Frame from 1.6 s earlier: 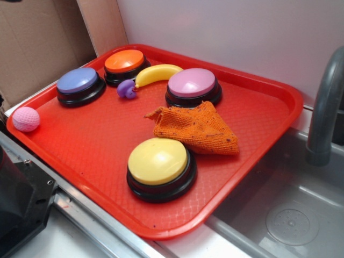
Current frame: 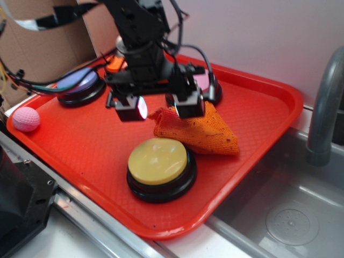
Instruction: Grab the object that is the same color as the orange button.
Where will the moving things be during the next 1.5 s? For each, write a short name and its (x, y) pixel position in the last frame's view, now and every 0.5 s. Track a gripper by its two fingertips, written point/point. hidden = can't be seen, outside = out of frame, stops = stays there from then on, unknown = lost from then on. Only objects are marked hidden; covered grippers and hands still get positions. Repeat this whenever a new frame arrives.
orange cloth: (195, 129) (195, 128) (184, 115) (156, 83)
robot's right gripper: (142, 117)/(188, 112) (160, 130)/(200, 127) (172, 125)/(195, 126) (155, 81)/(169, 85)

